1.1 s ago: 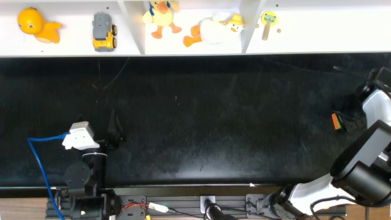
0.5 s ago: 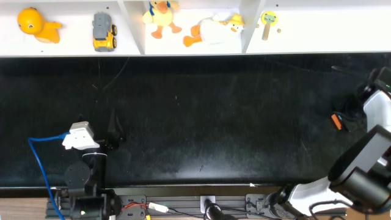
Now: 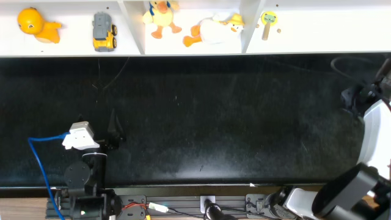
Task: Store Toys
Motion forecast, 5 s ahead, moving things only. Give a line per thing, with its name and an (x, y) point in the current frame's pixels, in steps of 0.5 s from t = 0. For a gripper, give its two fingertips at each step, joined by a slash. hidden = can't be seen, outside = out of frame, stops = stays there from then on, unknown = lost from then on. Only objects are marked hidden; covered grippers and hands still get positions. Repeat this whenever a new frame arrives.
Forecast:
Rubik's cube: hidden (377, 48) (359, 31) (353, 30) (346, 28) (339, 29) stops
robot's right gripper: (349, 98)/(358, 108) (363, 47)/(375, 54) (348, 34)/(362, 34) (343, 33)/(356, 32) (337, 28)/(349, 27) (326, 27)/(349, 26) (330, 37)/(358, 43) (334, 60)/(352, 83) (271, 77)/(300, 77) (249, 83)/(278, 72) (253, 84)/(284, 73)

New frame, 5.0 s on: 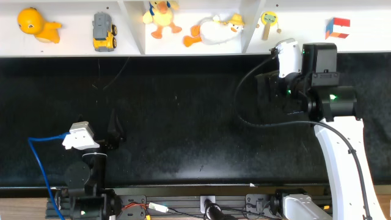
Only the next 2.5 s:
robot's right gripper: (253, 84)/(284, 73) (269, 79)/(307, 66) (265, 109)/(302, 98) (264, 110)/(301, 102) (259, 113)/(291, 108) (259, 113)/(290, 108)

